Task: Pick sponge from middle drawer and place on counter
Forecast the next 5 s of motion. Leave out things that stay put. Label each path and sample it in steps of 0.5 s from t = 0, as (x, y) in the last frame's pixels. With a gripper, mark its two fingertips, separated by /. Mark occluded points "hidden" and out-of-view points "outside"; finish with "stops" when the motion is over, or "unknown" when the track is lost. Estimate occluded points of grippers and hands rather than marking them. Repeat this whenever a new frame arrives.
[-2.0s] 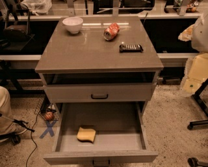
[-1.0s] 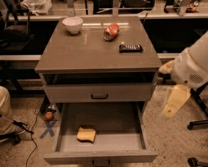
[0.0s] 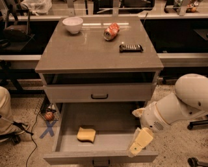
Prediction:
robot gripper with yellow fingers: (130, 155)/(133, 113) (124, 154)/(130, 117) (116, 157)/(127, 125) (109, 151)/(123, 124) (107, 151)/(122, 124) (103, 146)/(119, 119) (98, 141)/(115, 114) (93, 141)/(109, 114) (88, 141)/(103, 114) (85, 142)/(98, 114) (84, 144)/(97, 116)

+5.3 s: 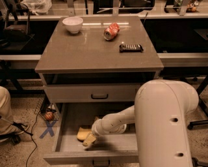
yellow sponge: (86, 135) (87, 134) (87, 133) (86, 132) (85, 131) (95, 129) (98, 127) (109, 114) (123, 98) (124, 85) (125, 72)
robot gripper with yellow fingers: (84, 145)/(96, 117) (84, 143)/(94, 122) (86, 139)/(92, 127) (86, 138)/(91, 126) (86, 137)/(89, 124) (96, 136)/(99, 122) (99, 134)/(102, 121) (110, 122)/(114, 108) (124, 106)/(128, 92) (124, 94)/(129, 78) (125, 81)/(129, 64)

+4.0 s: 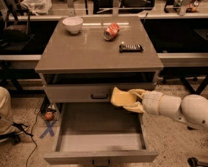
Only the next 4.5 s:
yellow sponge: (123, 98) (124, 85) (125, 72) (122, 59) (111, 45) (100, 42) (89, 42) (80, 40) (79, 46) (80, 54)
robot gripper with yellow fingers: (124, 106)/(128, 92) (124, 94)/(129, 78) (125, 81)/(129, 64) (123, 68)/(126, 50) (112, 53)/(115, 35) (101, 50)/(104, 33) (91, 48)/(94, 33) (82, 47)/(86, 32) (80, 50)/(86, 27) (80, 53)/(89, 22)

